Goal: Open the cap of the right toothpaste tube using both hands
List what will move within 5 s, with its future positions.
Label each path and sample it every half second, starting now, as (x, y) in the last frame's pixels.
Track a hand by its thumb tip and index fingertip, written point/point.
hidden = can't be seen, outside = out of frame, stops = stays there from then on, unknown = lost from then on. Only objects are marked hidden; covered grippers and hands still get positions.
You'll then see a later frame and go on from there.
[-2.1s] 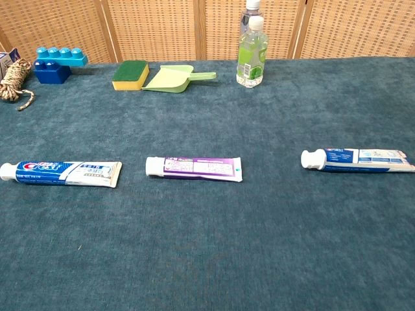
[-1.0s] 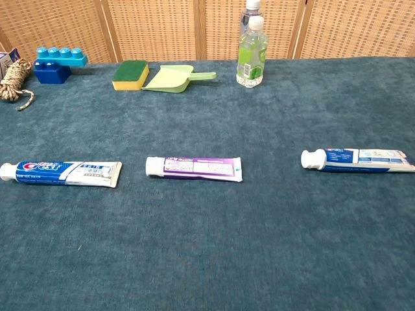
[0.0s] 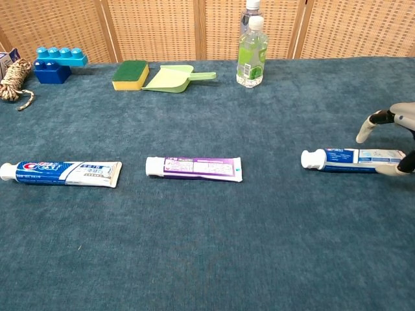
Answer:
blue and white toothpaste tube: (357, 161) (357, 161) (357, 161) (355, 159) (338, 152) (331, 146) (317, 150) (294, 155) (272, 150) (252, 151) (243, 150)
left robot hand: outside outside outside outside outside outside outside (79, 111)/(113, 74) (123, 128)/(153, 98) (157, 136)/(185, 109) (173, 140)/(198, 116)
right robot hand: (377, 169)/(359, 141) (375, 172)/(359, 148) (375, 172)/(361, 150) (375, 170)/(363, 149) (353, 158)/(352, 140) (346, 154)/(346, 134) (335, 161)/(334, 137) (314, 167)/(312, 141) (293, 163)/(292, 137) (274, 164)/(274, 137) (266, 163)/(267, 136)

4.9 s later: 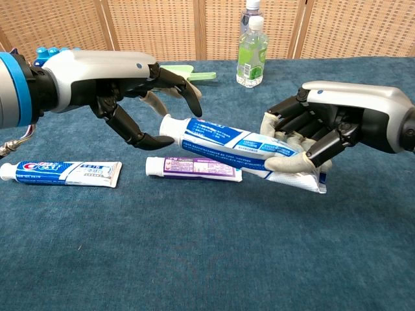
blue and white toothpaste tube: (242, 151) (248, 147) (250, 148) (252, 147) (254, 144) (257, 144) (257, 139) (254, 121) (272, 112) (324, 115) (353, 133)
left robot hand: (173, 140)/(200, 115) (171, 142)/(192, 117) (175, 135)/(195, 117) (174, 132)/(192, 117) (174, 129)/(190, 115) (169, 126)/(176, 122) (167, 130)/(174, 123) (163, 133)/(172, 121) (139, 76)/(160, 65) (14, 41)/(45, 26) outside
right robot hand: (265, 164)/(266, 137) (270, 160)/(271, 134) (272, 161)/(273, 135) (274, 160)/(275, 133) (277, 156)/(279, 131) (281, 154)/(284, 132) (281, 146)/(287, 125) (277, 124)/(284, 105) (292, 115)/(299, 98) (339, 118)/(347, 102) (366, 134)/(368, 119)

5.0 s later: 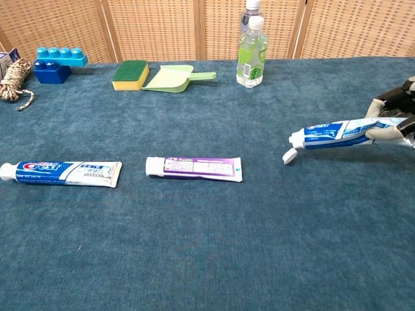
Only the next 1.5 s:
blue and white toothpaste tube: (353, 133) (337, 153) stops
right robot hand: (366, 134)/(368, 119) (378, 110)/(370, 82) (392, 98)/(388, 56) outside

